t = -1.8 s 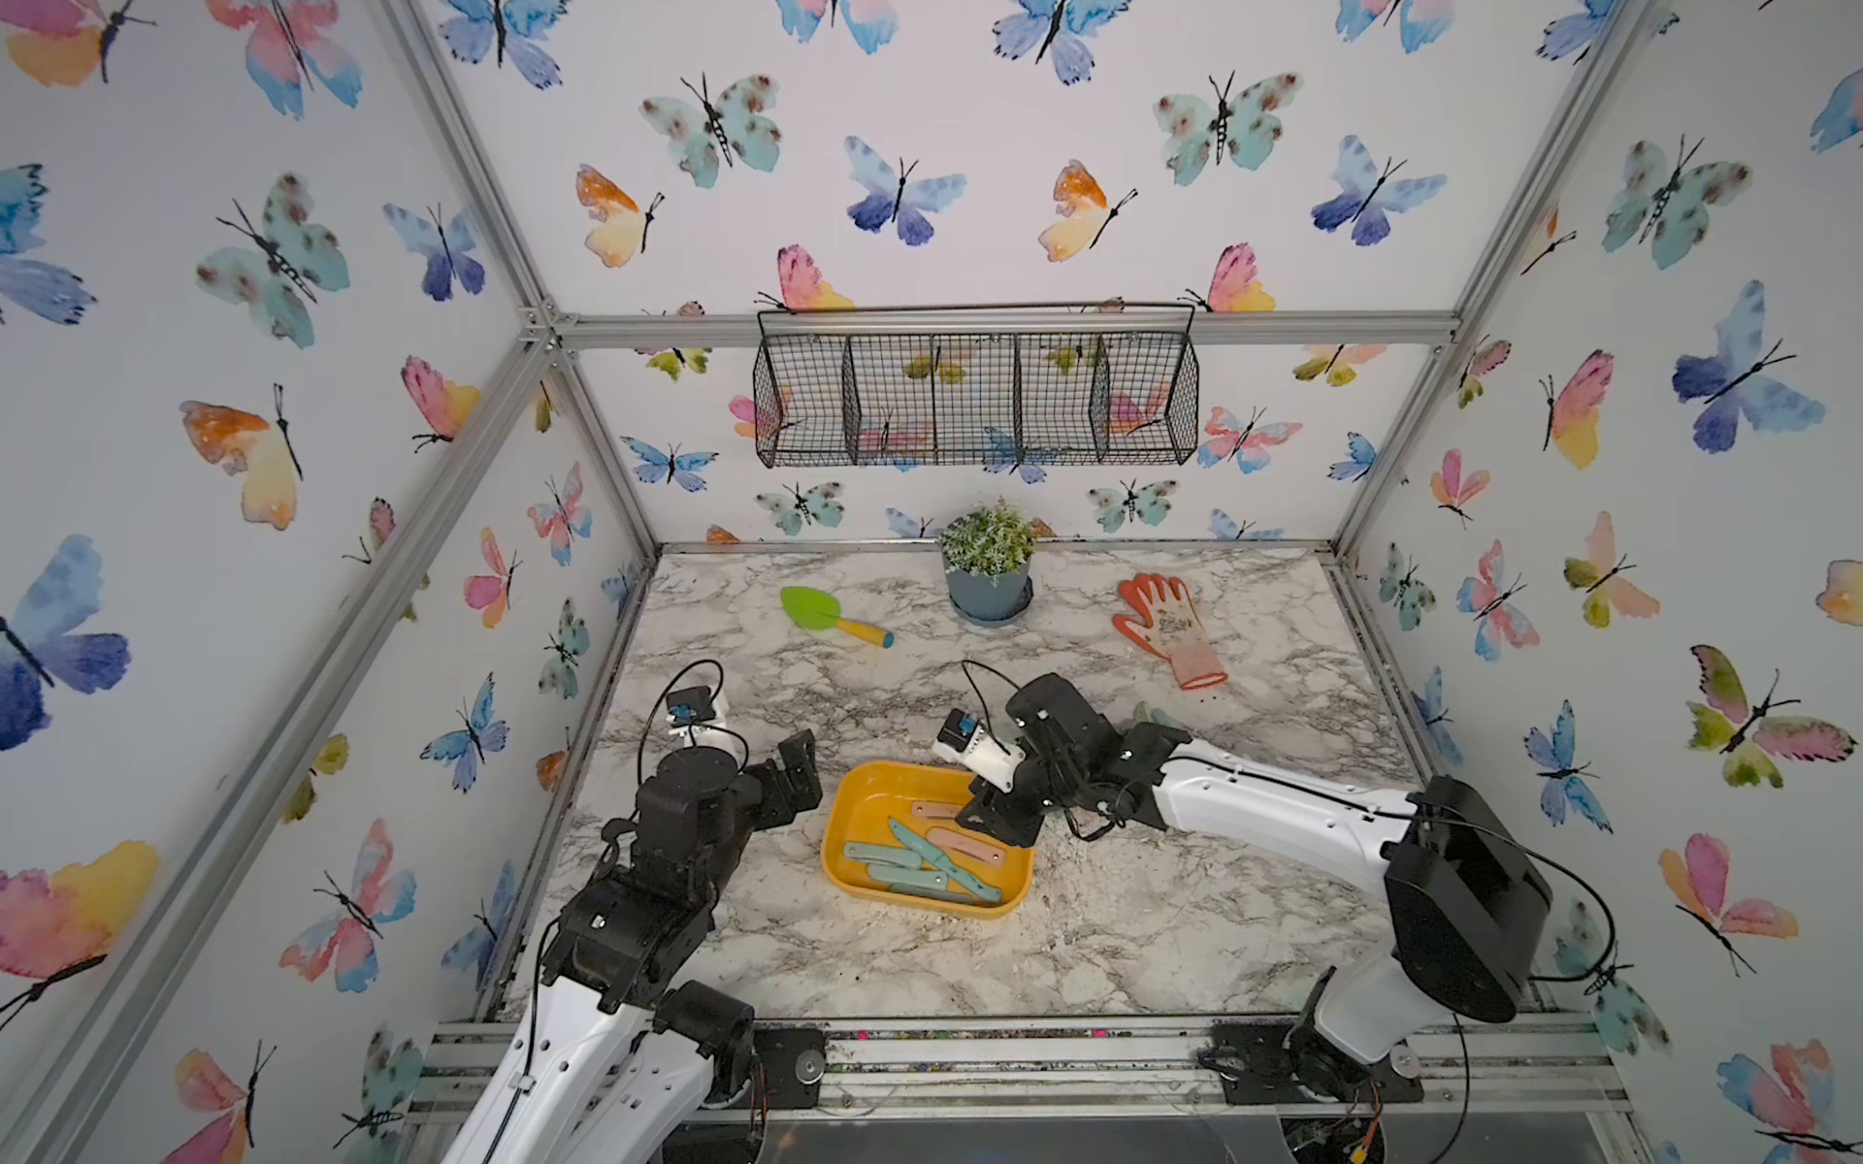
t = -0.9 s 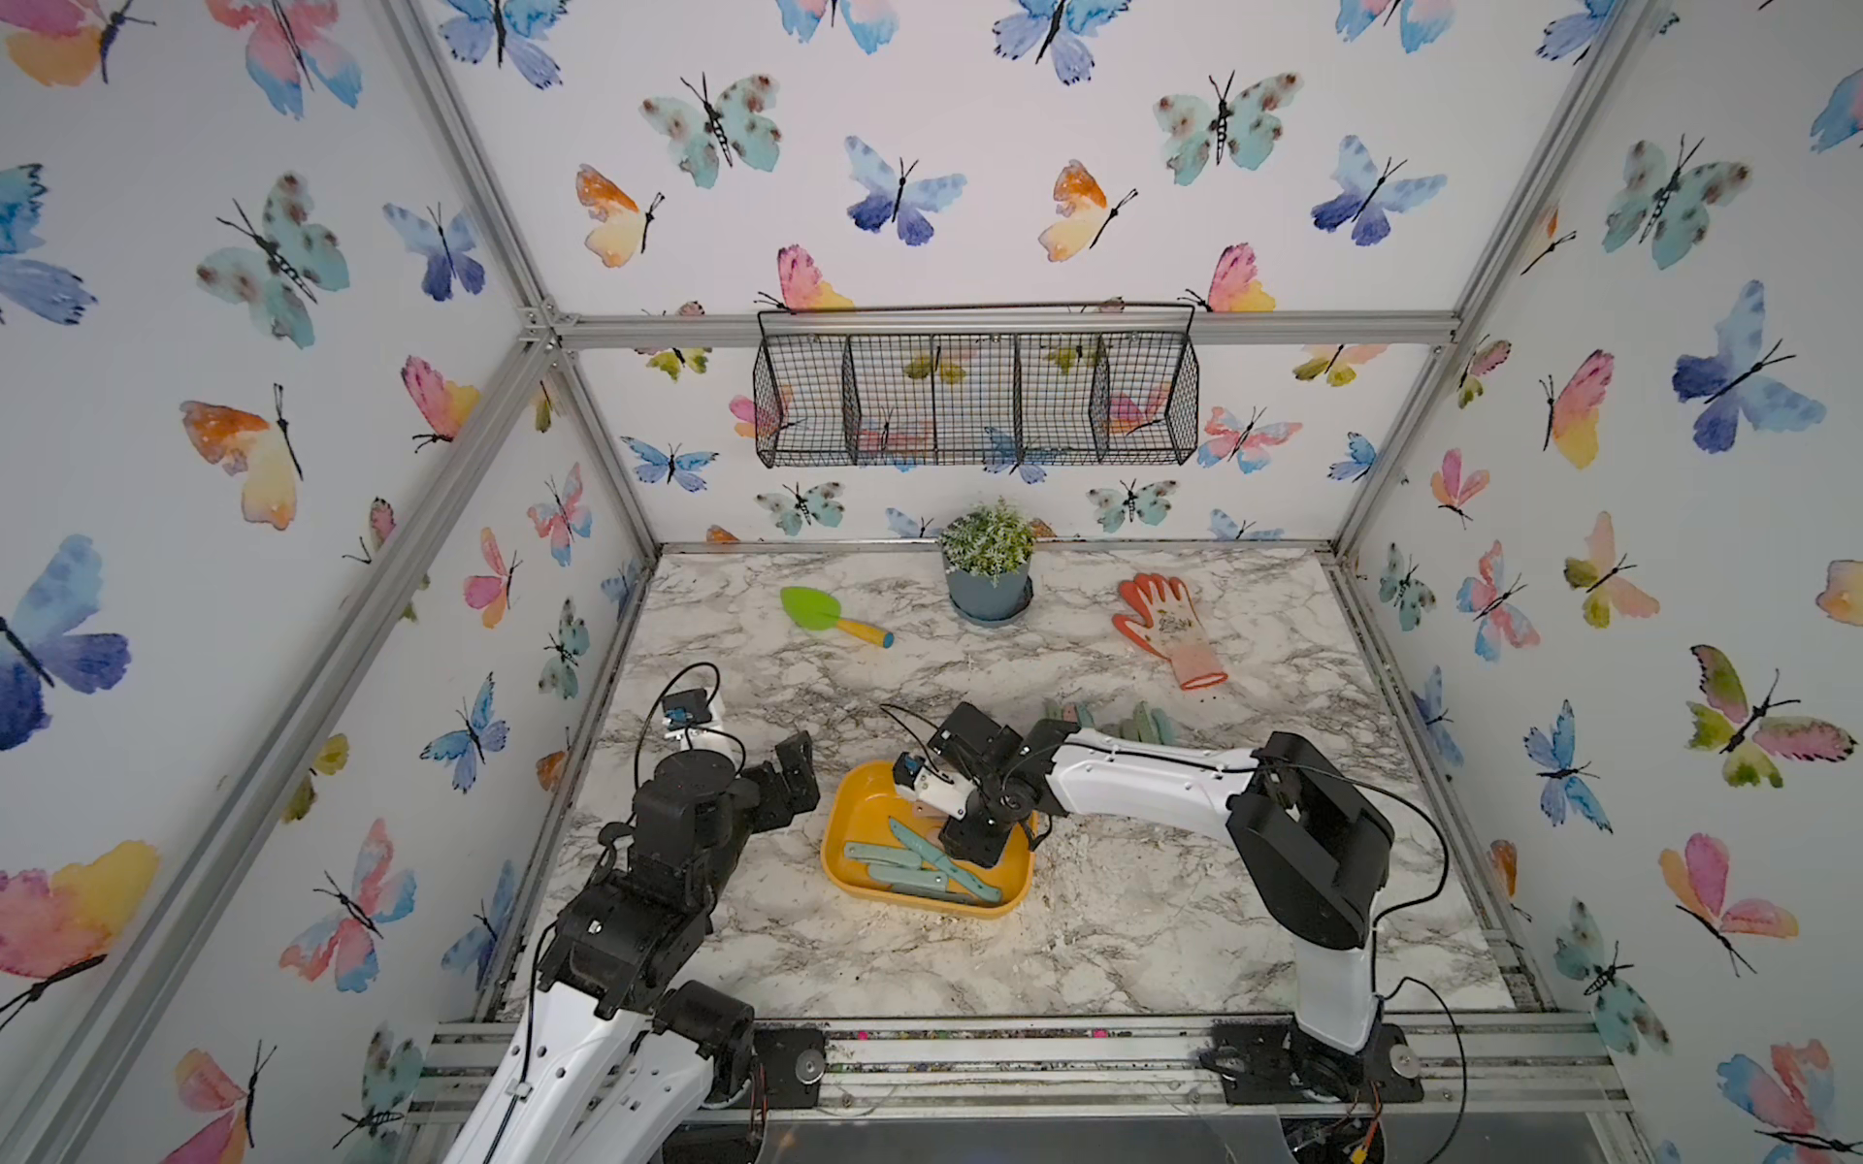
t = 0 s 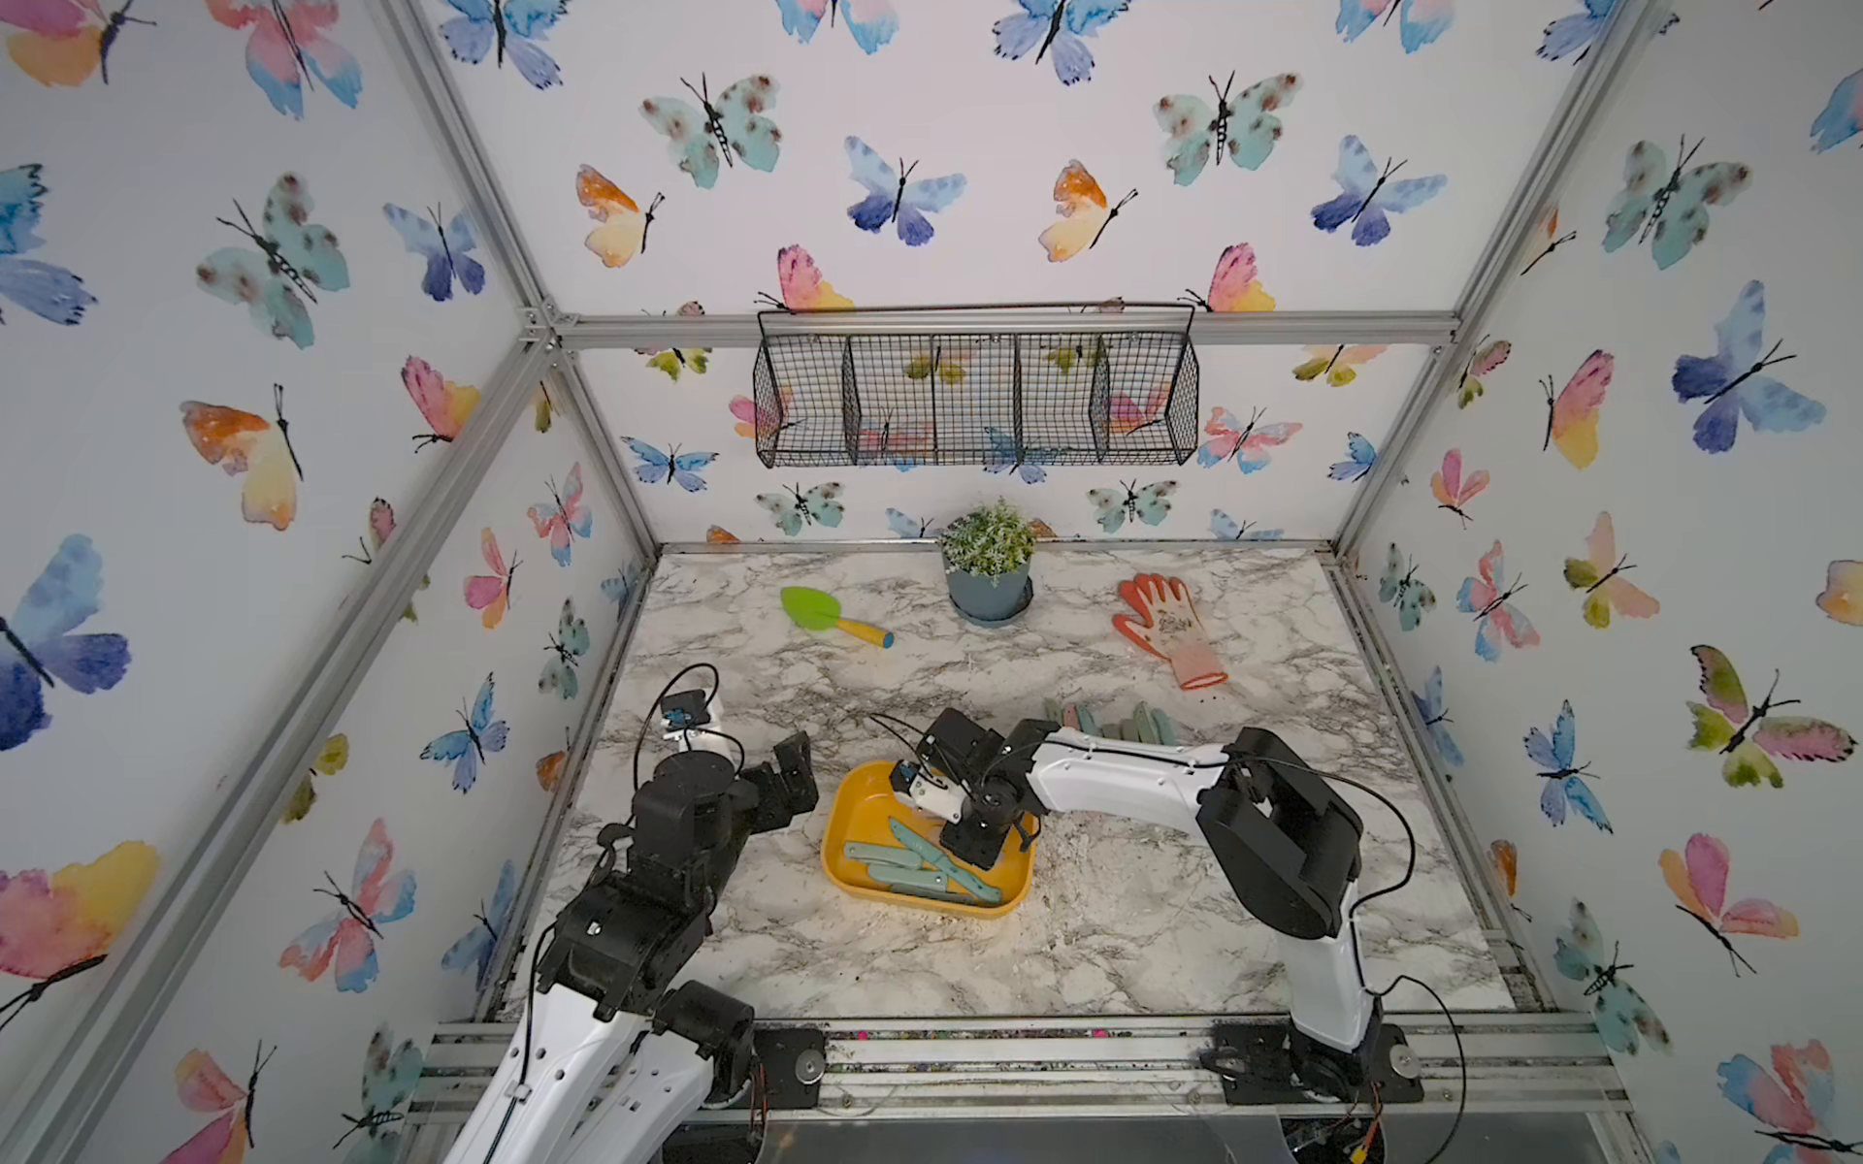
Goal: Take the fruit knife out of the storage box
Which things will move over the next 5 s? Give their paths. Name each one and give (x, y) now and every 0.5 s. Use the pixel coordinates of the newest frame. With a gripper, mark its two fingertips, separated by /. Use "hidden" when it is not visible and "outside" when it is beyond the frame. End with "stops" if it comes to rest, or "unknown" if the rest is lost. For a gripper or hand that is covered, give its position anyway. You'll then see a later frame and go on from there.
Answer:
long pink fruit knife: (967, 844) (967, 844) (964, 838) (993, 778) (1086, 713) (1193, 713) (1196, 746) stops
robot's left gripper: (723, 754)/(803, 737) (722, 754)/(802, 737) (722, 754)/(802, 737) (746, 749)/(825, 740) (798, 753)/(870, 757) (807, 754)/(878, 761) (807, 754)/(878, 761) (805, 753)/(877, 760) (804, 753)/(876, 760) (789, 752)/(864, 754) (763, 749)/(840, 744)
robot's right gripper: (951, 849)/(960, 831) (950, 846)/(956, 832) (947, 839)/(953, 827) (939, 805)/(947, 793) (1069, 696)/(1081, 690) (1185, 714)/(1198, 713) (1190, 744)/(1203, 743) (1190, 752)/(1202, 751) (1188, 742)/(1210, 741) (1168, 699)/(1192, 695) (1047, 751)/(1065, 735)

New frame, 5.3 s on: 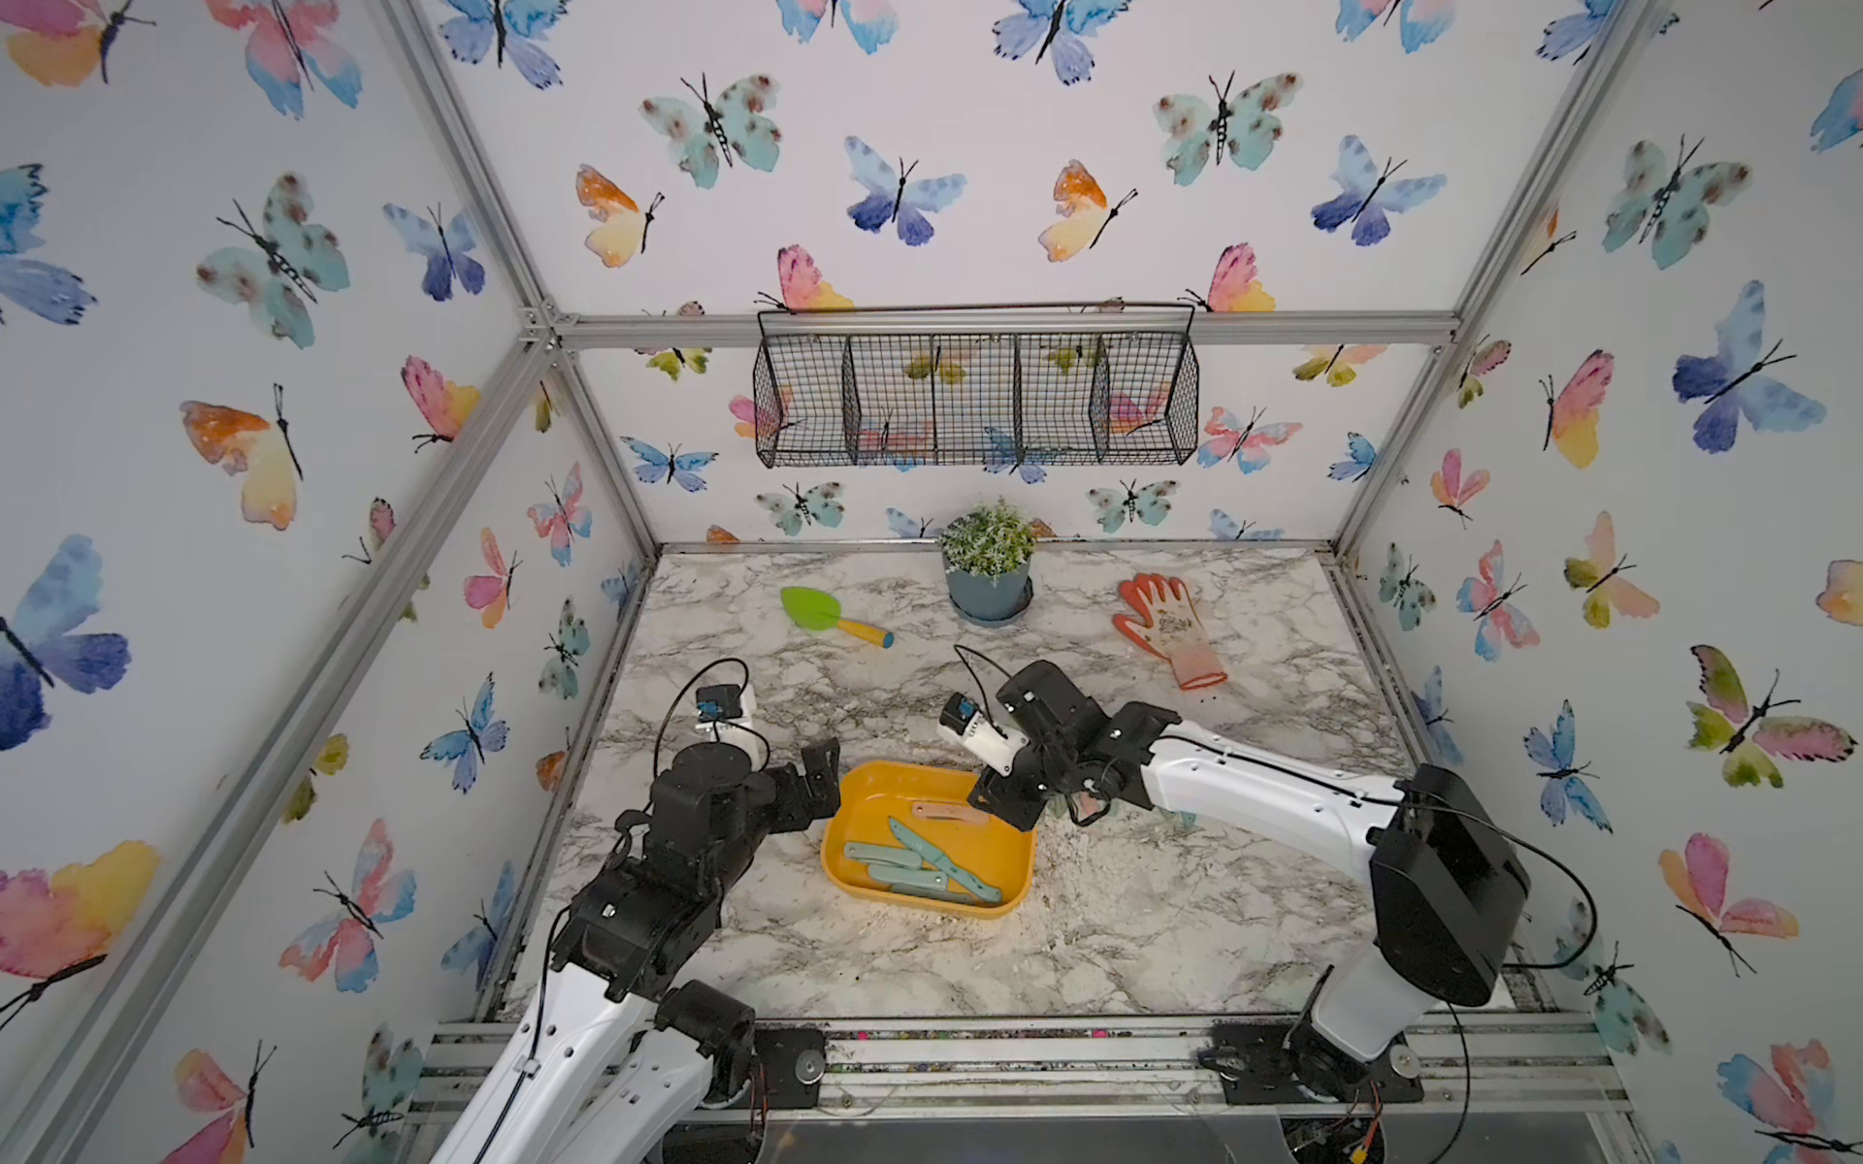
short pink fruit knife: (949, 812) (949, 812) (949, 812) (949, 812) hidden hidden hidden hidden hidden (1217, 755) (1217, 760)
robot's right gripper: (967, 799)/(981, 776) (937, 825)/(950, 801) (941, 822)/(954, 797) (941, 824)/(952, 806) (937, 825)/(948, 804) (938, 820)/(945, 807) (945, 783)/(953, 770) (1138, 707)/(1151, 702) (1222, 732)/(1236, 731) (1216, 748)/(1230, 746) (1213, 758)/(1227, 756)

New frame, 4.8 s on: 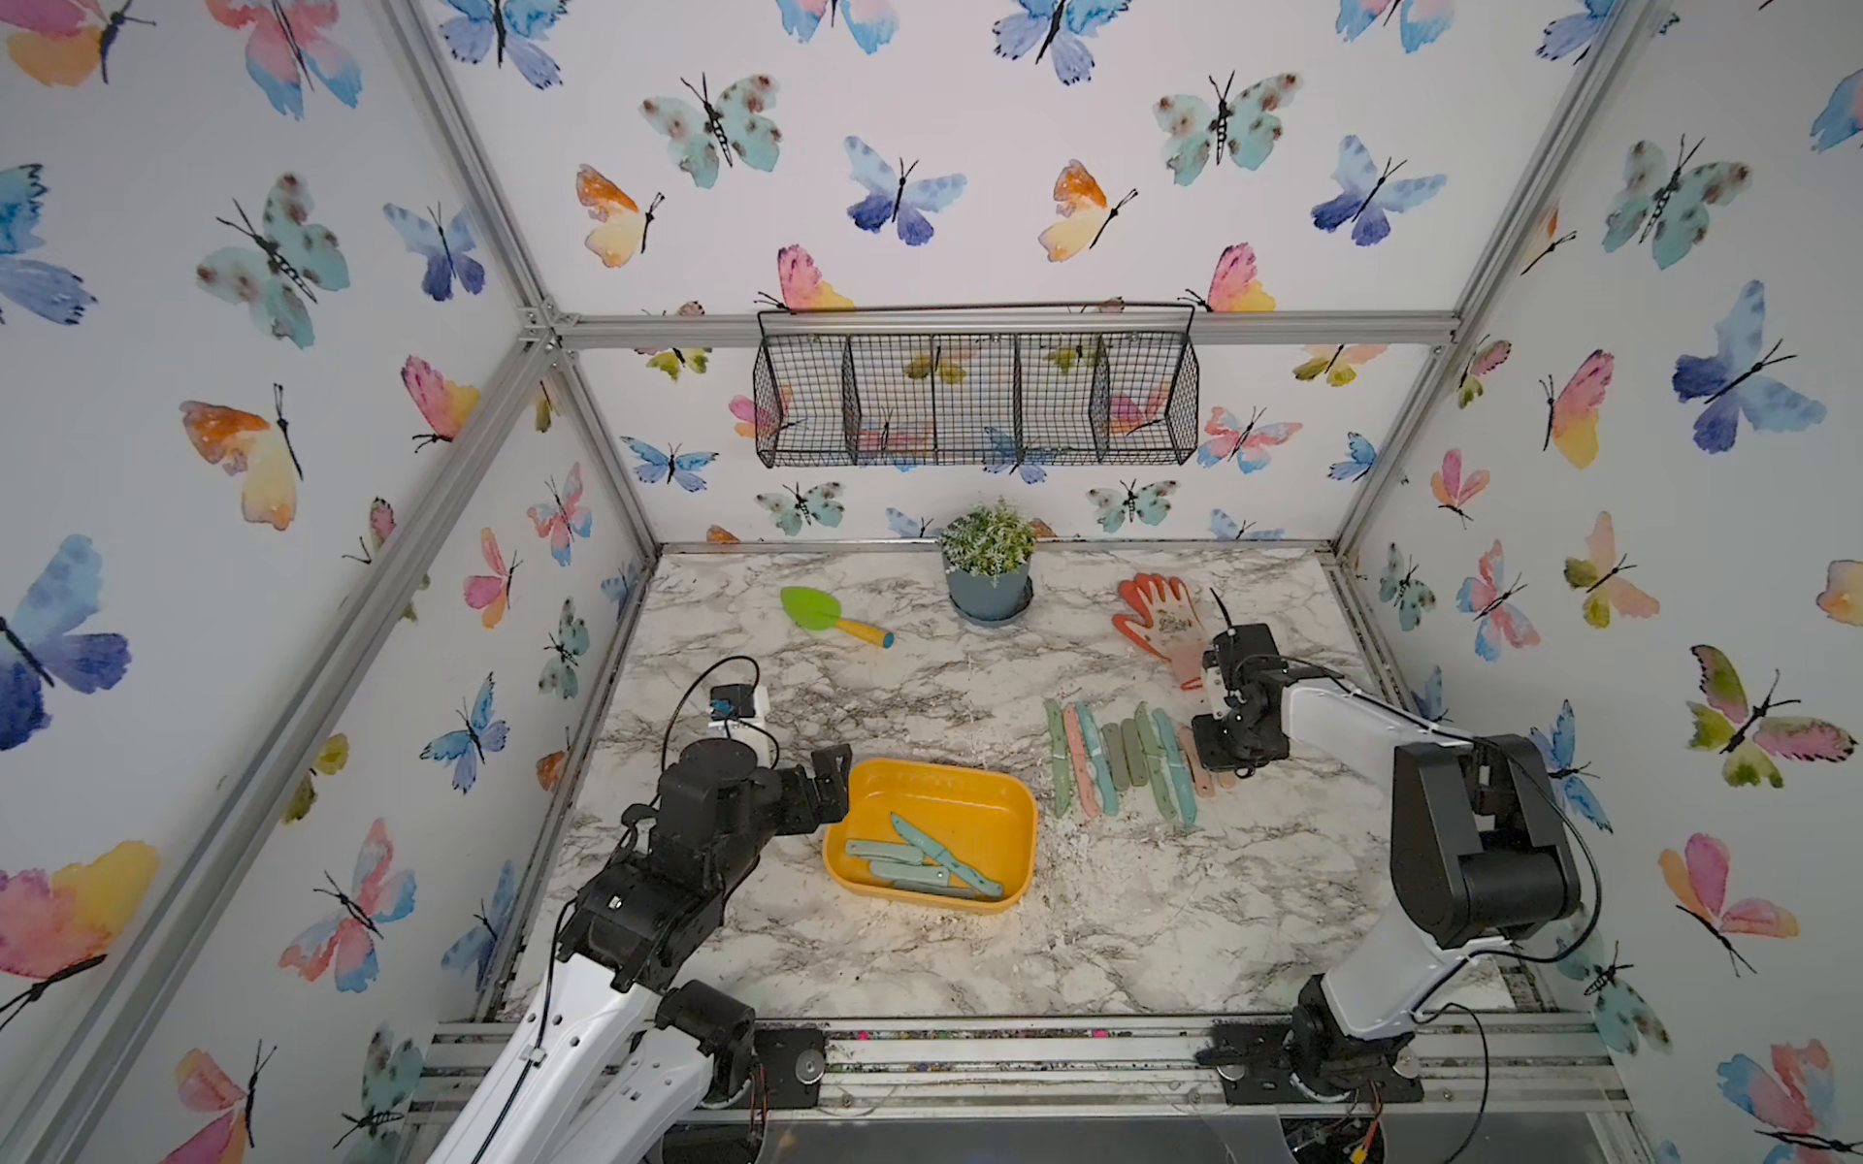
robot's left gripper: (769, 754)/(846, 749) (769, 754)/(846, 749) (769, 754)/(845, 749) (747, 753)/(826, 742) (733, 755)/(813, 741) stops
robot's right gripper: (1215, 751)/(1229, 750) (1209, 759)/(1230, 756) (1210, 728)/(1232, 726) (978, 786)/(994, 761) (890, 840)/(907, 811) (899, 857)/(919, 824) (914, 849)/(926, 828) (918, 831)/(926, 817) (912, 816)/(921, 802) (913, 841)/(929, 814) (917, 851)/(936, 819)

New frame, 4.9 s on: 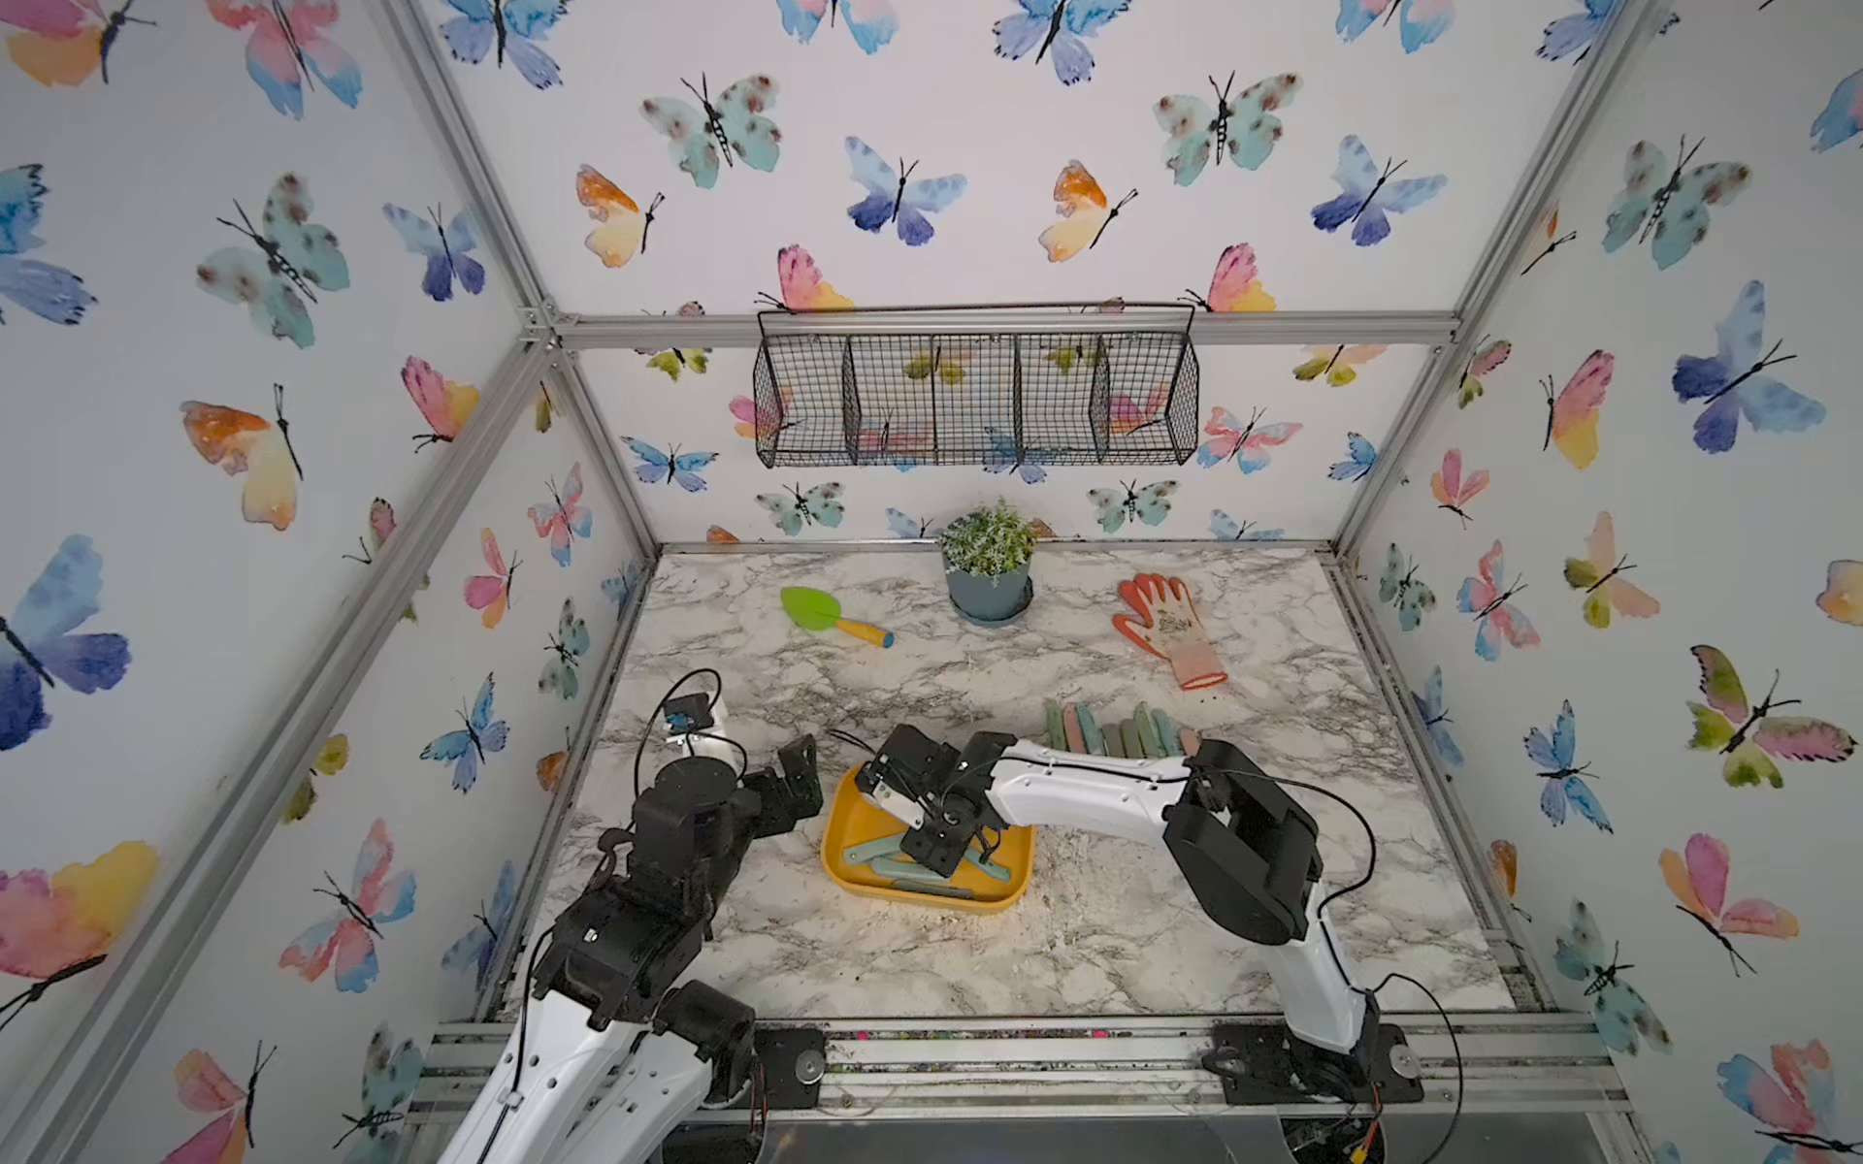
long teal fruit knife: (955, 847) (955, 850) (960, 846) (965, 842) (964, 841) (961, 841) (952, 819) (990, 756) (1142, 727) (1222, 744) (1237, 762)
robot's left gripper: (729, 756)/(809, 740) (728, 755)/(809, 740) (728, 755)/(809, 740) (728, 755)/(809, 740) (728, 755)/(809, 740) (728, 755)/(808, 740) (733, 756)/(813, 741) (734, 755)/(813, 741) (777, 752)/(852, 752) stops
robot's right gripper: (916, 852)/(934, 821) (925, 840)/(941, 817) (936, 828)/(953, 803) (944, 831)/(961, 807) (941, 841)/(955, 821) (943, 833)/(952, 821) (936, 822)/(945, 810) (956, 757)/(968, 746) (1151, 705)/(1166, 703) (1229, 735)/(1243, 736) (1233, 748)/(1246, 750)

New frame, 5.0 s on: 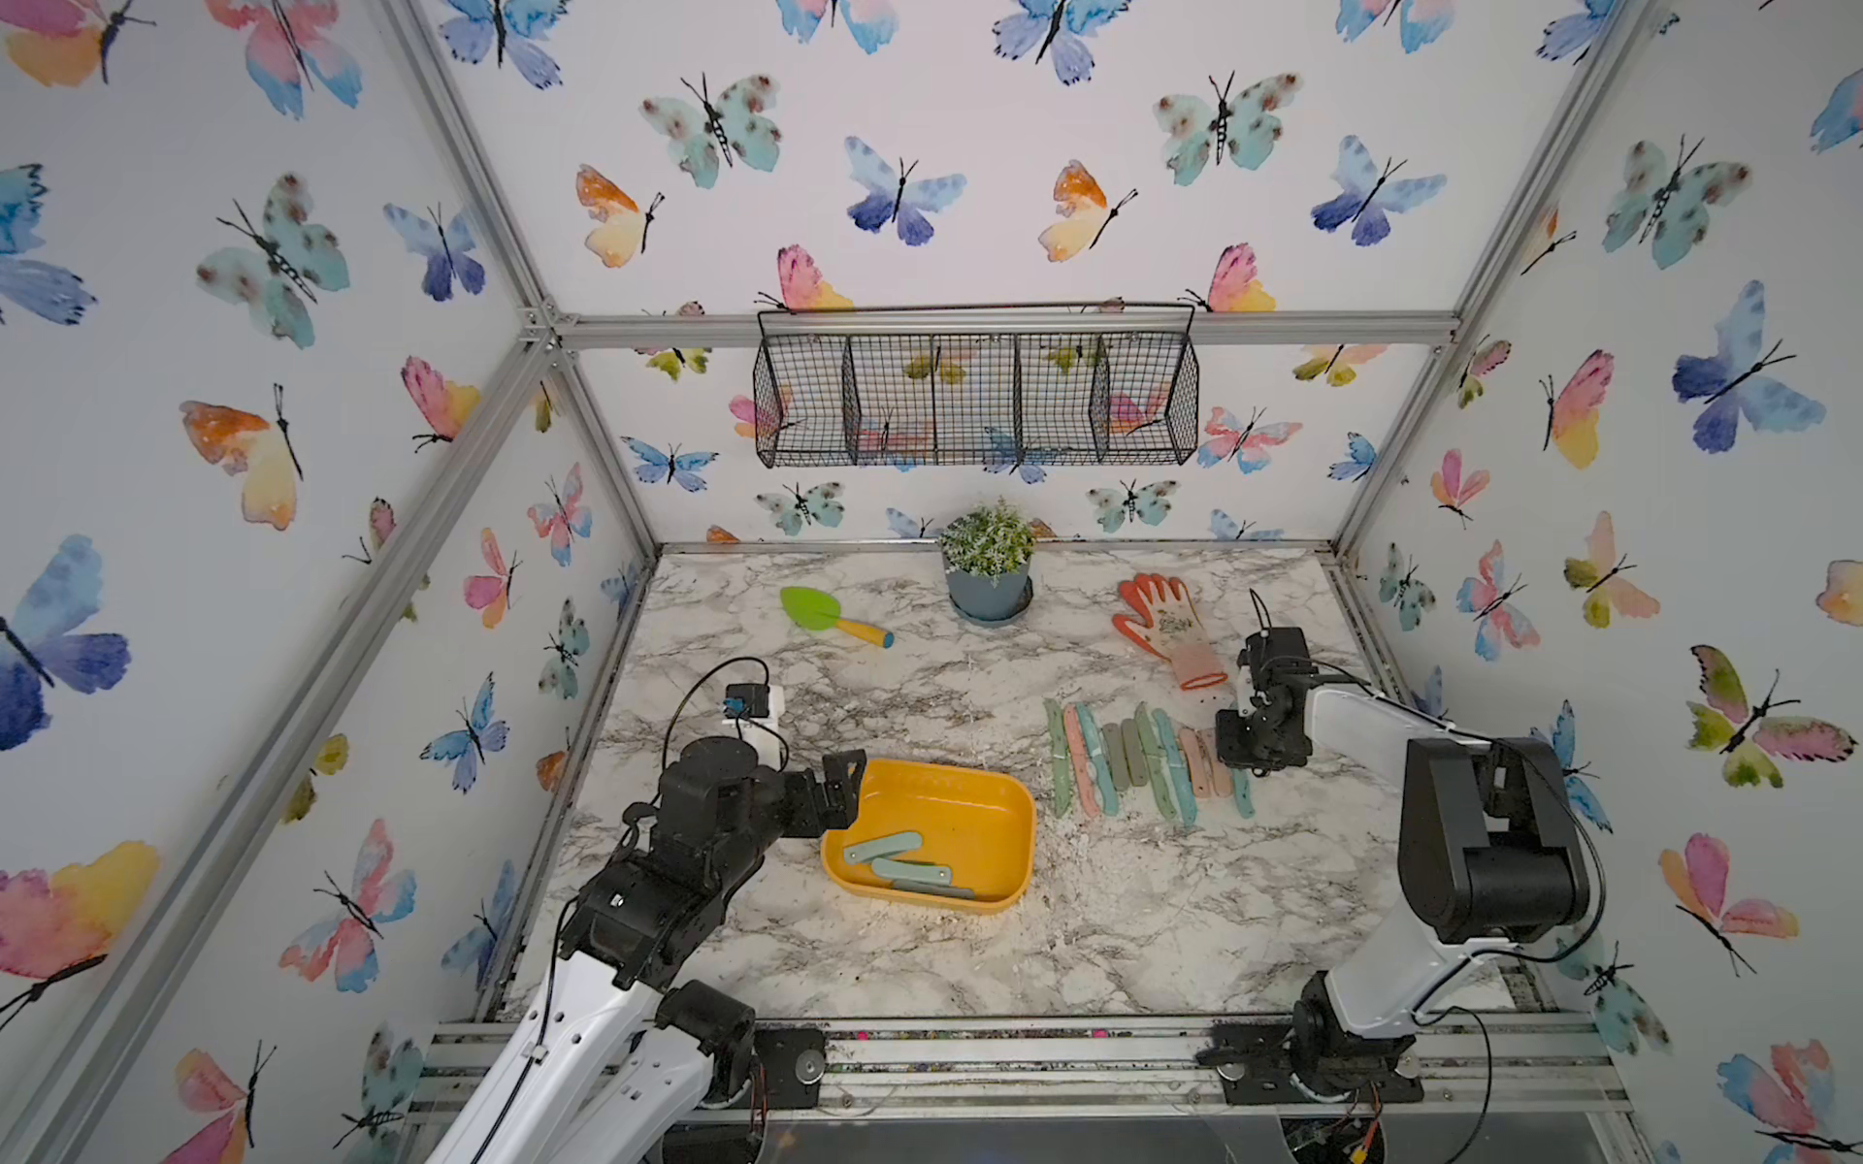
robot's left gripper: (786, 753)/(860, 754) (786, 753)/(860, 754) (783, 752)/(857, 753) (732, 753)/(812, 739) (709, 757)/(791, 736) stops
robot's right gripper: (1233, 748)/(1246, 750) (1232, 751)/(1250, 753) (1220, 707)/(1245, 707) (983, 775)/(1002, 751) (887, 840)/(907, 808) (889, 865)/(915, 830) (898, 854)/(921, 824) (922, 827)/(939, 809) (923, 834)/(947, 803) (920, 844)/(941, 811) (929, 838)/(941, 818)

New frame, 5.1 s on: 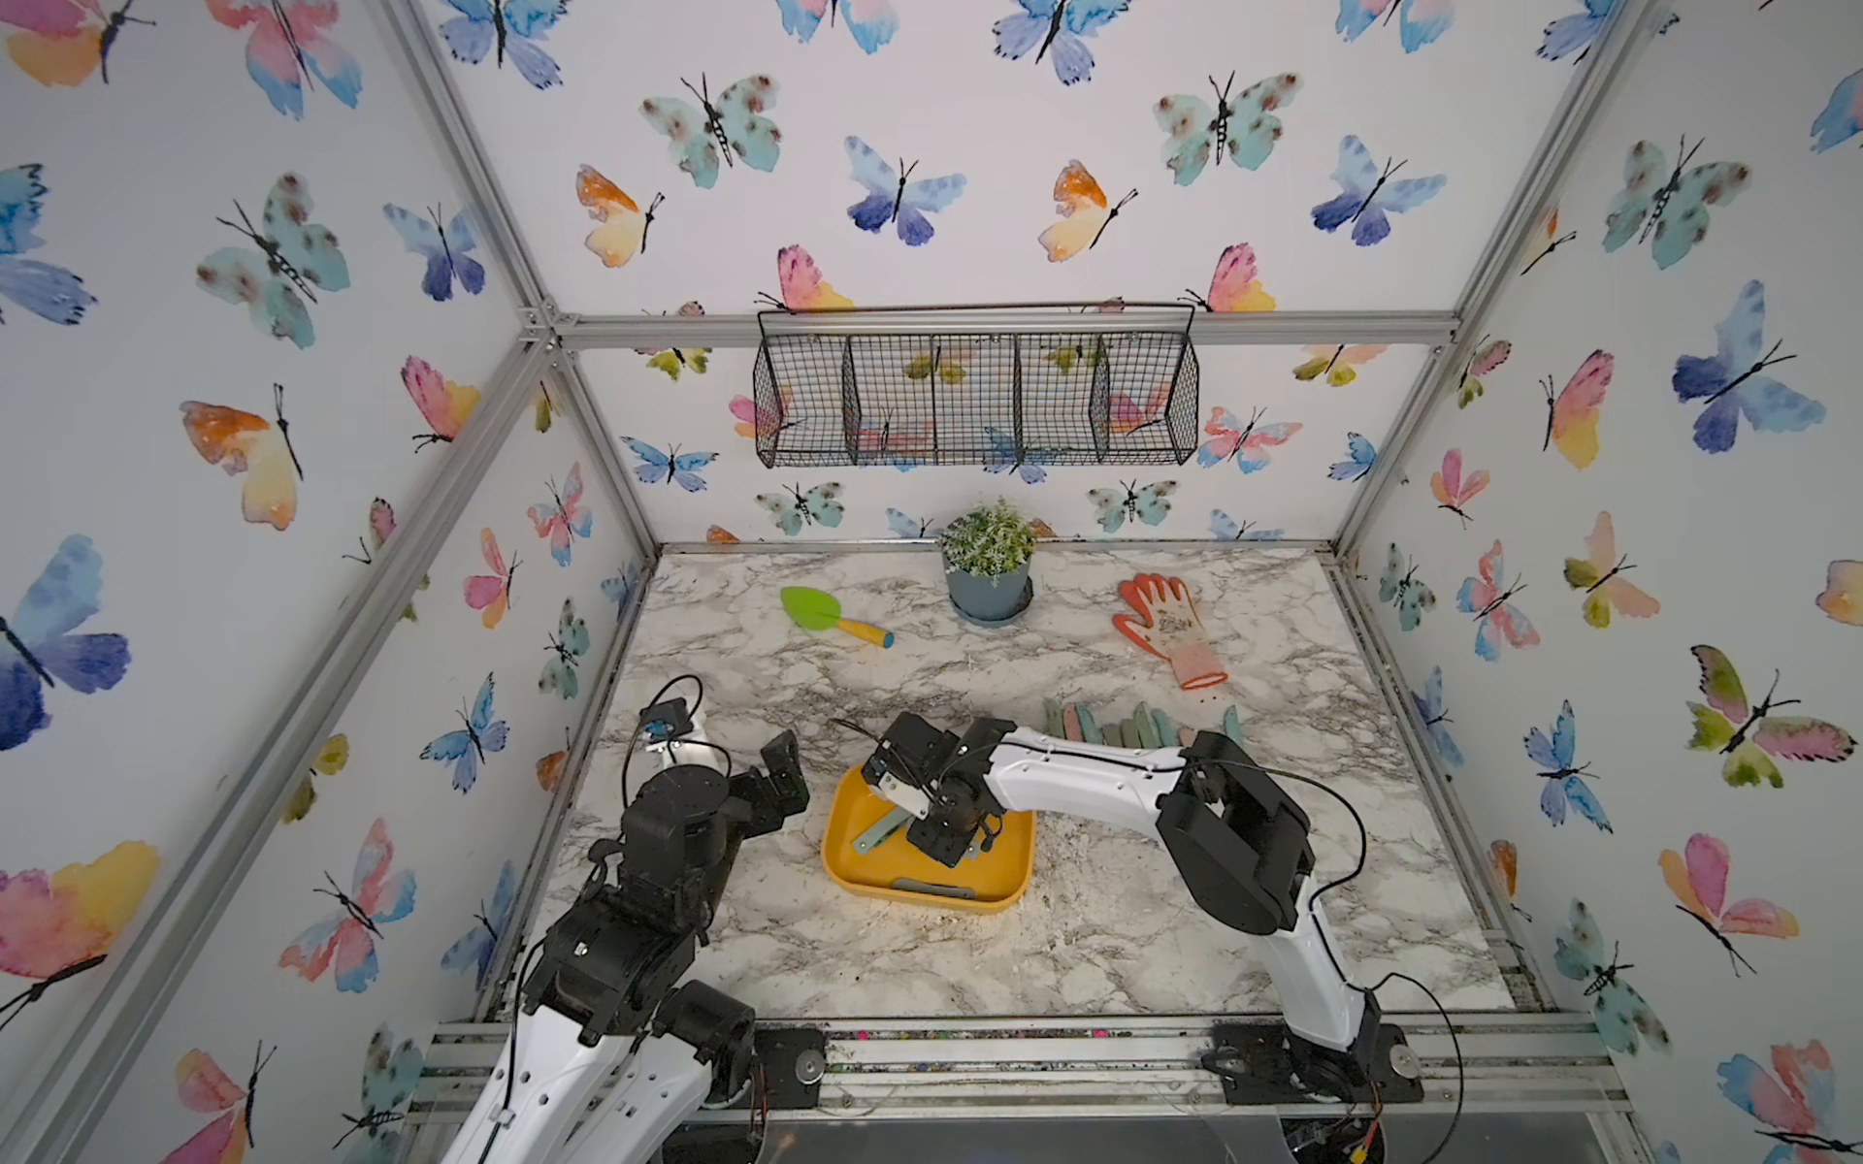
robot's right gripper: (930, 837)/(940, 820) (930, 829)/(938, 815) (933, 776)/(944, 763) (1098, 708)/(1114, 704) (1245, 719)/(1262, 721) (1257, 754)/(1274, 755) (1255, 756)/(1271, 756) (1255, 744)/(1281, 745) (1147, 679)/(1174, 670) (969, 744)/(987, 711) (882, 810)/(891, 769)

